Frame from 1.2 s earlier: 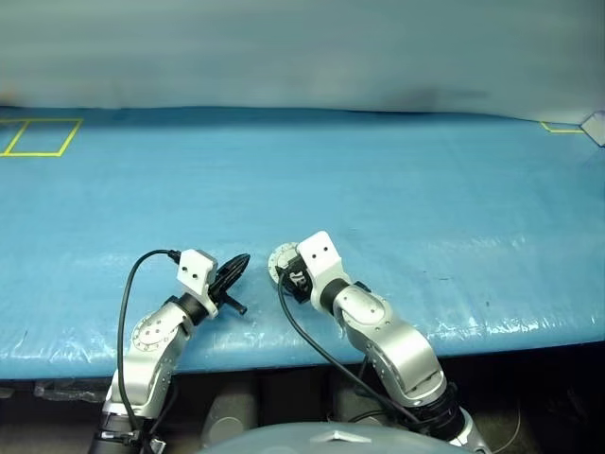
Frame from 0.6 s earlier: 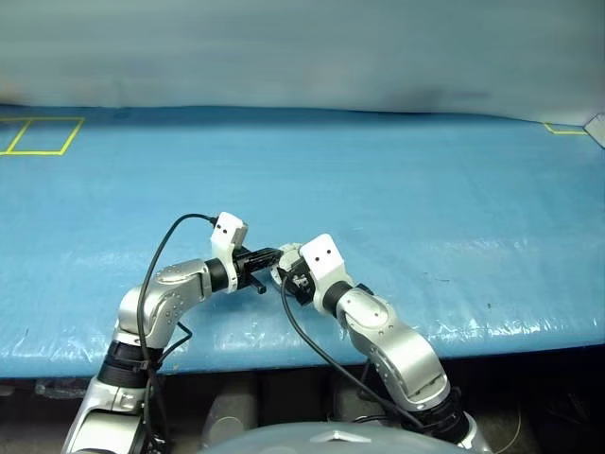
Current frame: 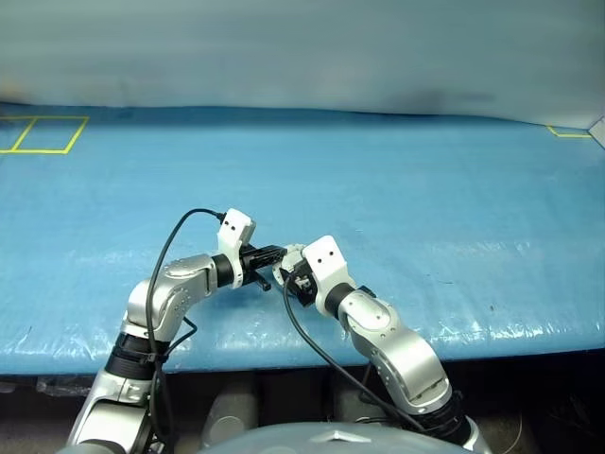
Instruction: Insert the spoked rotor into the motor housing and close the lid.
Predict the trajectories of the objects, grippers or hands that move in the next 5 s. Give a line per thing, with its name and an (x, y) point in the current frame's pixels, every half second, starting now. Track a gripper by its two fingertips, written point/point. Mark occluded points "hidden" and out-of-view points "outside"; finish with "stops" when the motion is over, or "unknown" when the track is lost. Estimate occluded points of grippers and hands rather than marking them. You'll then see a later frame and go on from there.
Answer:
round silver lid: (298, 266) (299, 267) (304, 270) (309, 273) (310, 275) (310, 274) (311, 271) (311, 268) (307, 246) (298, 227) (286, 227)
silver motor housing: (299, 272) (300, 273) (304, 276) (309, 279) (310, 281) (311, 281) (311, 278) (311, 275) (307, 254) (299, 234) (286, 233)
left gripper: (285, 248)/(286, 252) (285, 250)/(286, 253) (289, 254)/(290, 258) (293, 259)/(293, 263) (294, 261)/(295, 265) (294, 262)/(294, 266) (293, 261)/(293, 266) (292, 260)/(291, 266) (290, 245)/(287, 262) (281, 237)/(283, 261) (278, 229)/(285, 258)
right gripper: (281, 270)/(309, 256) (282, 270)/(310, 257) (293, 281)/(324, 265) (307, 289)/(334, 278) (315, 280)/(324, 289) (315, 275)/(318, 294) (316, 278)/(317, 295) (317, 280)/(317, 295) (313, 260)/(314, 276) (305, 241)/(307, 259) (295, 241)/(297, 259)

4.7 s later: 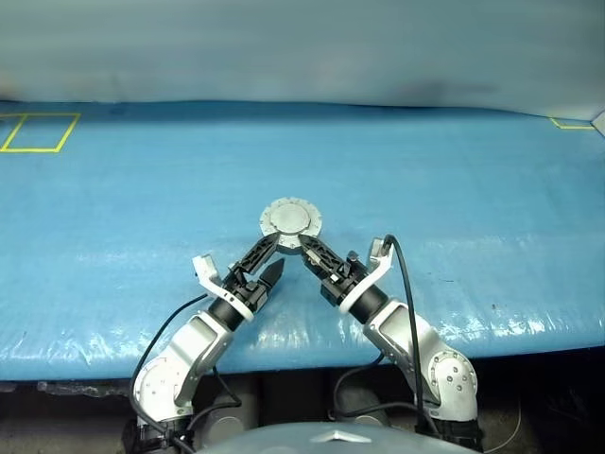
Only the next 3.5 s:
round silver lid: (290, 219) (284, 233) (279, 242) (273, 239) (243, 212) (229, 187) (219, 195) (223, 194)
silver motor housing: (290, 226) (284, 238) (279, 248) (273, 245) (243, 218) (229, 192) (219, 201) (223, 201)
left gripper: (281, 232)/(285, 258) (277, 227)/(285, 258) (277, 227)/(282, 253) (272, 226)/(275, 250) (243, 201)/(247, 222) (229, 177)/(231, 196) (214, 204)/(224, 219) (206, 261)/(243, 268)
right gripper: (299, 235)/(301, 253) (292, 246)/(295, 264) (288, 256)/(291, 271) (289, 259)/(298, 270) (292, 266)/(322, 263) (301, 262)/(337, 251) (306, 267)/(342, 256) (309, 264)/(344, 249)

